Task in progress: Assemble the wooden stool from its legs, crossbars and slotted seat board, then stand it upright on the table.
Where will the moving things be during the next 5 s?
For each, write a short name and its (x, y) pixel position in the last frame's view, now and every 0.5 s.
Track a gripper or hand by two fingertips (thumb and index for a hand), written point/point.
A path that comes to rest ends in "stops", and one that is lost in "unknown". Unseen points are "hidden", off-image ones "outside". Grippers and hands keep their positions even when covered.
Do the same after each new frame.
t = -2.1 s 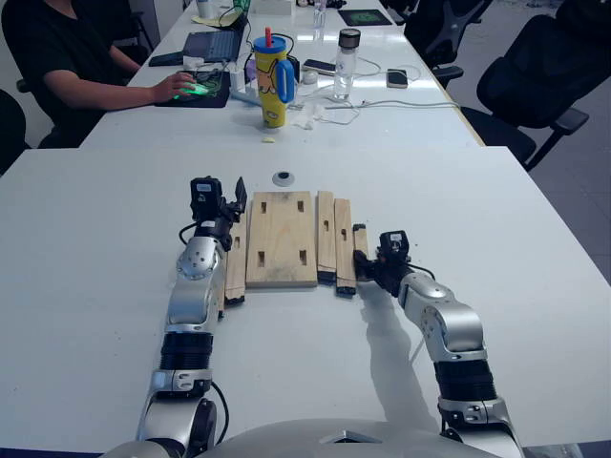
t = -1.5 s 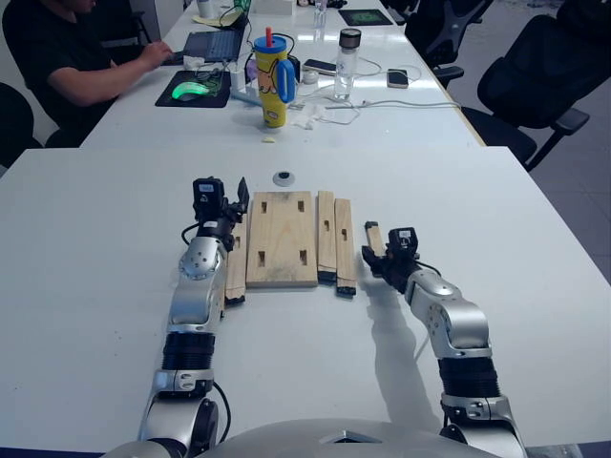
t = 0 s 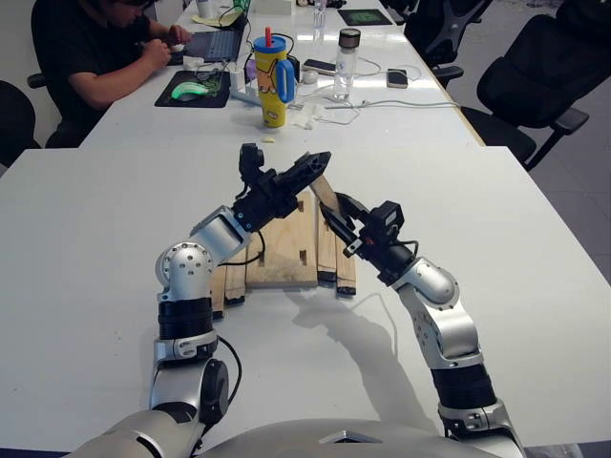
short wooden crossbar: (327, 196) (311, 191) (248, 187) (216, 216) (216, 220) (216, 224) (220, 226) (225, 226) stops
left gripper: (308, 152)/(330, 153) (292, 153)/(304, 156) (218, 157)/(229, 159) (184, 192)/(194, 192) (193, 195)/(203, 196) (202, 198)/(211, 200) (210, 199)/(219, 204) (218, 200)/(227, 208) (189, 87)/(224, 90) (206, 135)/(238, 136) (198, 194)/(223, 195)
right gripper: (320, 203)/(336, 193) (324, 208)/(341, 197) (348, 216)/(366, 206) (362, 214)/(380, 208) (360, 217)/(378, 211) (358, 221)/(376, 214) (356, 222)/(374, 215) (353, 222)/(372, 216) (348, 224)/(366, 216) (344, 223)/(362, 215) (349, 223)/(368, 216)
hand on the left: (162, 47)/(166, 44) (127, 24)/(124, 18) (124, 23)/(121, 17) (129, 24)/(126, 18) outside outside outside outside outside outside outside

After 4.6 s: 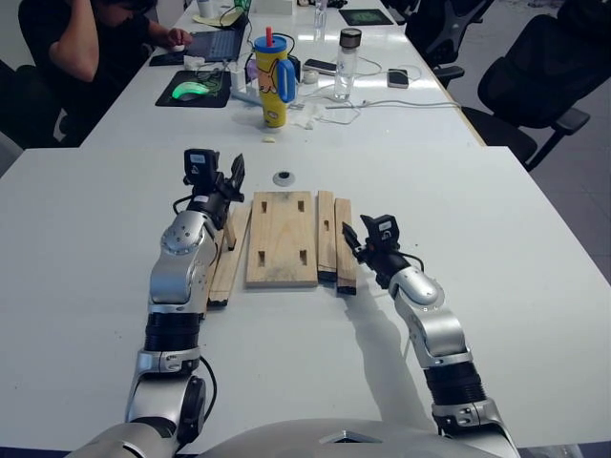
short wooden crossbar: hidden hidden (192, 260) (194, 260) (189, 201) (238, 178) (300, 168) (343, 170) (357, 188) (370, 206) (371, 214)
left gripper: (212, 153)/(242, 154) (194, 205)/(218, 205) (181, 249)/(200, 249) (185, 260)/(202, 261) (179, 206)/(196, 206) (226, 182)/(242, 188) (287, 169)/(300, 182) (312, 153)/(326, 169) (282, 131)/(303, 144) (252, 110)/(280, 120) (237, 98)/(268, 107)
right gripper: (343, 222)/(361, 215) (351, 223)/(369, 216) (358, 224)/(376, 218) (357, 225)/(375, 220) (365, 204)/(384, 201) (365, 176)/(379, 170) (363, 148)/(369, 138) (366, 141)/(370, 130) (379, 163)/(385, 156) (391, 185)/(401, 181) (388, 192)/(398, 190)
hand on the left: outside outside (100, 6)/(107, 3) (128, 24)/(132, 17) (142, 30)/(149, 23) (143, 33)/(151, 26) (139, 34)/(148, 28) (135, 35)/(144, 29) (133, 33)/(140, 28) (130, 32)/(136, 26) (138, 34)/(144, 30)

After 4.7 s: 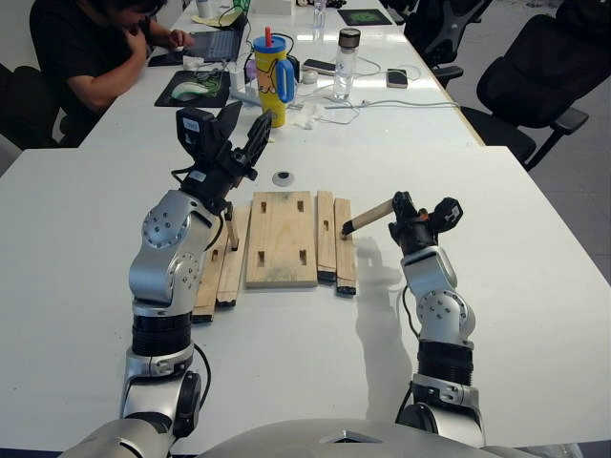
short wooden crossbar: (375, 214) (368, 214) (361, 214) (358, 216) (376, 218) (374, 220) (370, 219) (372, 219) stops
slotted wooden leg: (212, 267) (212, 267) (212, 267) (212, 267) (212, 267) (212, 267) (212, 267) (212, 267) (213, 267) (213, 267) (199, 264)
slotted wooden leg: (345, 246) (346, 246) (348, 246) (352, 247) (365, 248) stops
left gripper: (240, 101)/(271, 110) (236, 97)/(266, 105) (232, 92)/(261, 101) (227, 90)/(256, 98) (225, 90)/(255, 98) (225, 90)/(255, 97) (225, 87)/(255, 96) (227, 87)/(256, 95) (190, 129)/(225, 137) (207, 192)/(236, 198) (224, 209)/(238, 212)
right gripper: (396, 194)/(407, 192) (383, 191)/(393, 188) (370, 189)/(379, 184) (361, 189)/(369, 184) (382, 194)/(391, 189) (375, 196)/(384, 191) (380, 154)/(398, 150) (365, 150)/(383, 148) (394, 106)/(415, 102) (404, 117)/(426, 113) (400, 144)/(420, 142)
hand on the left: (129, 32)/(135, 26) (145, 36)/(151, 33) (160, 41)/(167, 40) (170, 44)/(177, 45) stops
hand on the right: (180, 44)/(194, 43) (181, 44)/(193, 43) (181, 43)/(193, 43) (181, 43)/(193, 43) (181, 43)/(193, 43) (181, 42)/(192, 41) (167, 23)/(171, 16) (159, 24)/(160, 16) stops

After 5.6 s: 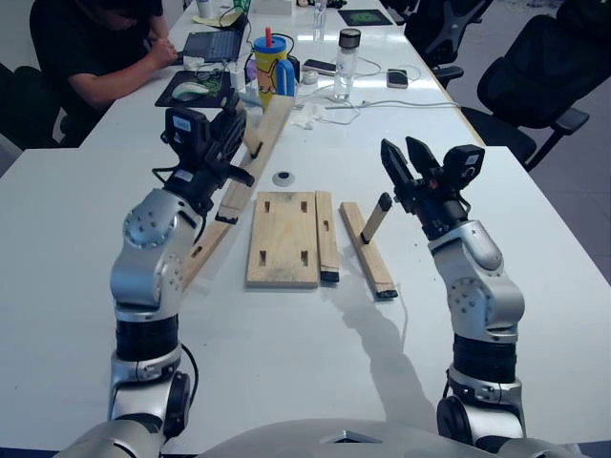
short wooden crossbar: (245, 127) (265, 119) (280, 127) (280, 132) (287, 154) (298, 202) (295, 214) (280, 225) (281, 220) (273, 224) (277, 225)
slotted wooden leg: (255, 159) (290, 174) (311, 188) (314, 192) (329, 203) (345, 218) (344, 218) (327, 221) (328, 215) (319, 219) (324, 220)
left gripper: (234, 98)/(245, 110) (246, 86)/(260, 95) (261, 92)/(276, 100) (262, 96)/(277, 104) (181, 76)/(201, 77) (243, 203)/(257, 217) (269, 258)/(279, 277) stops
right gripper: (383, 139)/(407, 136) (361, 170)/(373, 166) (360, 158)/(372, 158) (351, 159)/(363, 159) (356, 174)/(361, 169) (353, 204)/(356, 188) (344, 212)/(347, 190) (319, 219)/(324, 193) (321, 213)/(336, 184) (324, 249)/(351, 238) (318, 253)/(343, 251)
hand on the right: (156, 38)/(164, 41) (170, 32)/(175, 24) (174, 32)/(179, 24) (175, 34)/(181, 28) (176, 36)/(182, 32) (176, 37)/(182, 35) (175, 38)/(181, 37) (175, 38)/(182, 37) (176, 38)/(183, 38) (171, 40)/(178, 41) (181, 40)/(188, 40)

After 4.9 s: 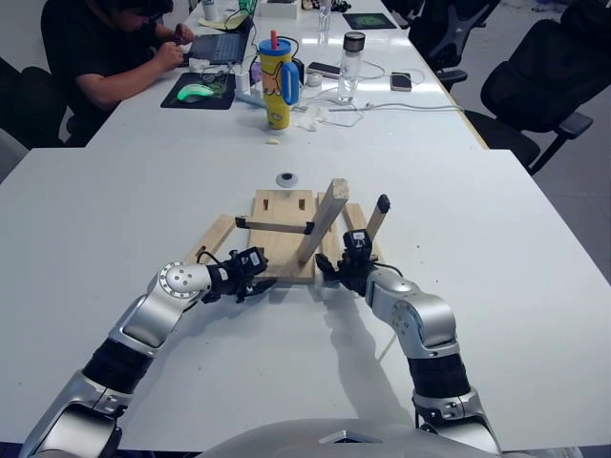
short wooden crossbar: (275, 225) (284, 222) (272, 220) (275, 220) (278, 220) (282, 222) (287, 223) stops
slotted wooden leg: (322, 221) (331, 217) (319, 216) (322, 216) (325, 216) (329, 216) (334, 216) stops
slotted wooden leg: (328, 237) (331, 237) (328, 238) (330, 239) (332, 239) (351, 185) (370, 131) (390, 76) (349, 136) (308, 195) (303, 227)
left gripper: (268, 260)/(278, 281) (279, 260)/(289, 278) (266, 258)/(276, 277) (269, 258)/(279, 276) (272, 258)/(282, 276) (277, 259)/(287, 279) (281, 261)/(292, 282) (285, 262)/(298, 285) (283, 216)/(290, 237) (280, 169)/(282, 188) (274, 165)/(272, 177)
right gripper: (317, 255)/(343, 252) (322, 248)/(343, 246) (331, 250)/(347, 247) (329, 257)/(347, 253) (327, 264)/(347, 259) (343, 217)/(368, 214) (360, 170)/(388, 170) (377, 123)/(408, 125) (356, 185)/(379, 174) (335, 247)/(351, 223) (335, 274)/(346, 248)

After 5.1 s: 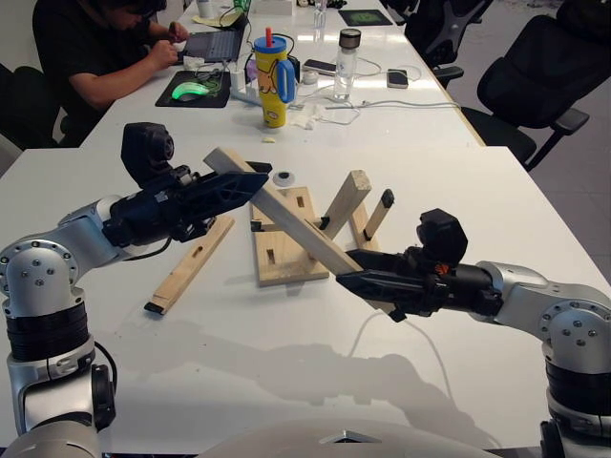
slotted wooden seat board: (289, 235) (289, 235) (289, 235) (289, 235) (291, 235) (293, 235) (299, 234) (300, 234) (299, 233) (297, 228) (298, 223)
short wooden crossbar: (291, 224) (291, 224) (291, 224) (291, 224) (293, 224) (295, 224) (305, 221) (307, 220) (307, 219) (307, 214) (308, 209)
slotted wooden leg: (339, 216) (339, 216) (339, 216) (338, 216) (340, 216) (342, 216) (350, 212) (352, 209) (351, 207) (352, 202) (353, 195)
slotted wooden leg: (304, 232) (264, 227) (224, 222) (214, 222) (231, 219) (245, 219) (260, 219) (264, 219) (263, 219) (262, 214) (265, 209)
left gripper: (272, 167)/(269, 177) (235, 172)/(235, 183) (198, 178)/(202, 190) (194, 186)/(201, 201) (220, 185)/(225, 204) (245, 190)/(247, 212) (263, 189)/(269, 211) (266, 188)/(272, 210) (267, 187)/(272, 209) (263, 187)/(269, 209) (255, 201)/(265, 228)
right gripper: (336, 278)/(347, 252) (317, 284)/(329, 258) (298, 289)/(312, 264) (281, 289)/(296, 263) (284, 289)/(295, 261) (286, 290)/(297, 262) (291, 285)/(303, 262) (279, 198)/(288, 189) (277, 215)/(286, 212) (305, 257)/(313, 254) (299, 253)/(307, 249)
hand on the left: (169, 45)/(175, 44) (170, 45)/(175, 44) (170, 45)/(176, 44) (170, 45)/(175, 44) (174, 45)/(179, 45) (177, 47)/(183, 46) (180, 51)/(186, 50) (177, 53)/(183, 52) (177, 54)/(182, 53) (172, 49)/(178, 48) (171, 45)/(177, 44)
hand on the right: (175, 38)/(181, 38) (175, 38)/(182, 38) (176, 38)/(183, 38) (175, 38)/(182, 38) (179, 38)/(185, 38) (183, 40)/(189, 40) (185, 43)/(192, 44) (182, 45)/(189, 46) (182, 47)/(189, 48) (177, 43)/(185, 44) (177, 38)/(183, 38)

